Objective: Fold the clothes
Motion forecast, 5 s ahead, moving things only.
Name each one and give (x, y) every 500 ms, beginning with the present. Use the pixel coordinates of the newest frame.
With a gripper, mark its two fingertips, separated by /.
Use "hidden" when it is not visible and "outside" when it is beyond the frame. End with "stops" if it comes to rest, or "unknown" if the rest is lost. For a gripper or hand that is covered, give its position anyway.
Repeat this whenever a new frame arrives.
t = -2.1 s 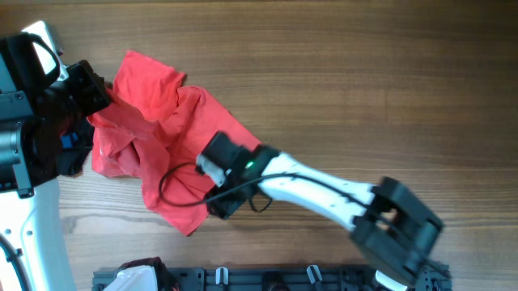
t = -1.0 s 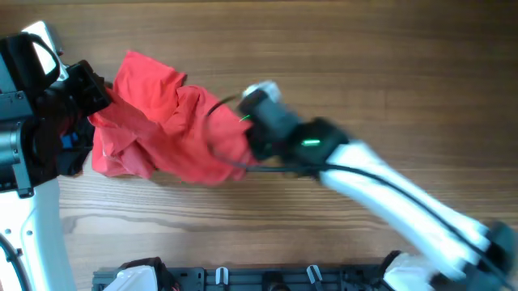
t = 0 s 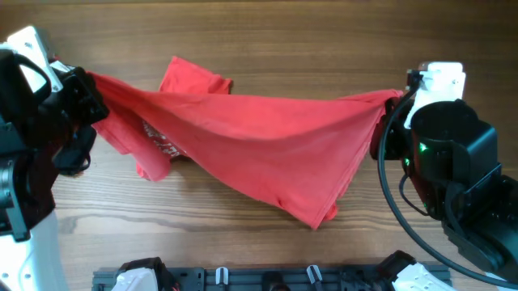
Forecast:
red t-shirt: (243, 136) (255, 119) (268, 101) (280, 84) (280, 112) (296, 127) (301, 131) (301, 131) (302, 132) (302, 130) (301, 125)
robot's left gripper: (91, 79)/(91, 79) (129, 3)/(129, 3) outside (208, 148)/(208, 148) (191, 195)/(191, 195) (187, 188)/(199, 185) (194, 143)/(225, 134) (195, 182)/(223, 174) (208, 179)/(225, 174) (205, 161)/(205, 161) (103, 74)/(103, 74)
robot's right gripper: (390, 98)/(390, 98) (385, 26)/(385, 26) outside (373, 129)/(374, 129) (405, 162)/(405, 162) (441, 166)/(441, 167) (441, 164)/(441, 164) (440, 164)/(441, 164) (440, 164)/(440, 164) (438, 163)/(439, 163) (483, 118)/(483, 118)

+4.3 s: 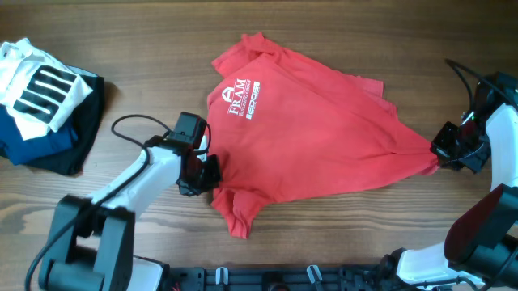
red t-shirt: (302, 133) (301, 127) (300, 122) (302, 99) (301, 87) (294, 105) (287, 119) stops
robot's left gripper: (218, 186)/(218, 186) (139, 93)/(139, 93) (75, 72)/(75, 72) (141, 5)/(141, 5) (105, 1)/(105, 1) (173, 156)/(173, 156) (172, 180)/(172, 180) (166, 129)/(168, 127) (177, 155)/(177, 155) (172, 175)/(187, 166) (195, 173)/(195, 173)
robot's right gripper: (440, 164)/(440, 164) (449, 138)/(449, 138) outside (474, 34)/(474, 34) (496, 31)/(497, 31) (413, 141)/(413, 141) (445, 173)/(445, 173) (417, 133)/(417, 133) (397, 133)/(397, 133) (398, 136)/(398, 137) (398, 138)/(398, 138)

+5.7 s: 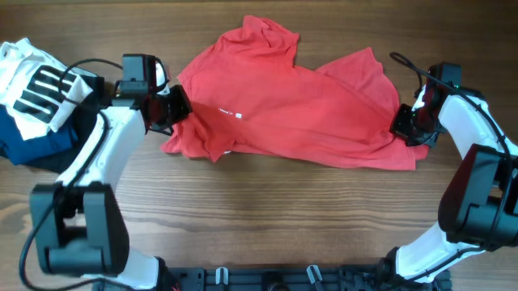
red t-shirt: (290, 107) (290, 105) (290, 103) (289, 103) (288, 103) (286, 105) (277, 141) (275, 142) (275, 142) (277, 144) (279, 147)
robot's left gripper: (189, 108)/(189, 108) (190, 101)/(190, 101) (182, 123)/(182, 123) (171, 132)/(181, 126) (183, 123)/(198, 116) (197, 152)/(211, 146) (190, 197)/(203, 191) (175, 92)/(213, 82) (192, 76)/(222, 76) (205, 93)/(205, 93) (186, 107)/(186, 107)
robot's right gripper: (398, 136)/(398, 136) (401, 119)/(401, 119) (401, 98)/(401, 99) (386, 102)/(407, 111) (376, 121)/(398, 129) (370, 143)/(391, 151) (383, 174)/(404, 185) (396, 136)/(425, 150) (393, 137)/(423, 150) (390, 111)/(416, 121) (350, 73)/(376, 77)

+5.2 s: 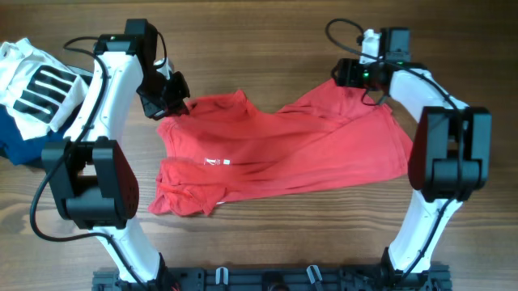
red t-shirt: (280, 148) (280, 149) (283, 157) (278, 169) (277, 171) (277, 171) (277, 171) (276, 171) (275, 172) (274, 172) (322, 161)
robot's left gripper: (188, 113)/(188, 113) (188, 116)/(188, 116) (184, 146)/(184, 146) (192, 193)/(192, 193) (187, 166)/(192, 164) (194, 167)/(208, 160) (216, 179)/(216, 179) (194, 198)/(199, 196) (188, 179)/(199, 175) (188, 180)/(199, 175) (183, 173)/(194, 168)
robot's right gripper: (333, 72)/(357, 74) (342, 76)/(342, 76) (406, 98)/(406, 98) (418, 153)/(419, 153) (405, 158)/(420, 163) (397, 157)/(415, 163) (393, 154)/(412, 161) (388, 151)/(414, 163) (392, 135)/(423, 149) (370, 147)/(384, 151) (432, 130)/(432, 130)

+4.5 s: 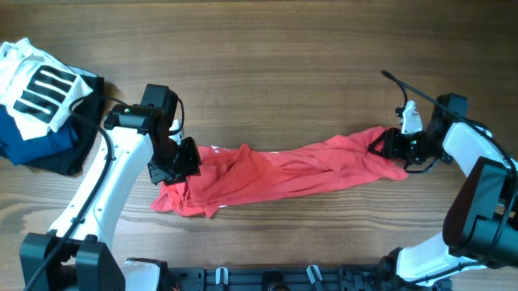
red t-shirt: (274, 172) (325, 160) (303, 162) (295, 167) (293, 167) (288, 167) (252, 165) (227, 157) (236, 158) (240, 160) (241, 160)
robot's left gripper: (188, 180)/(199, 175) (181, 173)/(192, 167) (179, 175)/(189, 170) (179, 176)/(190, 170) (195, 177)/(222, 168) (227, 192)/(252, 187) (195, 169)/(196, 169) (193, 151)/(193, 151) (247, 164)/(254, 164) (247, 137)/(265, 140) (187, 140)/(206, 135)
robot's right gripper: (371, 148)/(380, 151) (438, 125)/(439, 125) (340, 139)/(341, 139) (311, 154)/(321, 154) (321, 142)/(351, 142) (329, 140)/(360, 141) (329, 140)/(360, 141) (288, 165)/(312, 162) (282, 167)/(305, 163) (295, 142)/(322, 143) (259, 139)/(275, 134)

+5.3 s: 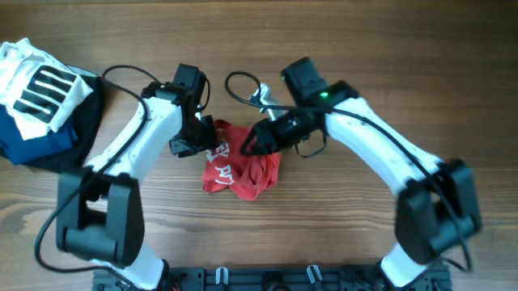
red t-shirt: (241, 160) (258, 156) (301, 145) (292, 148) (284, 150) (274, 158) (269, 161) (269, 161) (168, 116) (68, 71) (23, 65)
robot's left gripper: (196, 153)/(213, 148) (203, 155)/(219, 151) (201, 151)/(217, 147) (251, 83)/(267, 82) (260, 138)/(266, 138) (235, 173)/(236, 173) (200, 121)/(238, 116) (248, 138)/(273, 142) (244, 126)/(245, 127) (22, 30)/(23, 29) outside
robot's right gripper: (242, 153)/(252, 150) (265, 149)/(282, 149) (310, 135)/(332, 134) (311, 139)/(333, 141) (310, 154)/(328, 156) (313, 135)/(332, 136) (318, 138)/(339, 138) (327, 136)/(351, 137) (330, 145)/(354, 146) (333, 151)/(356, 152) (333, 152)/(356, 153)

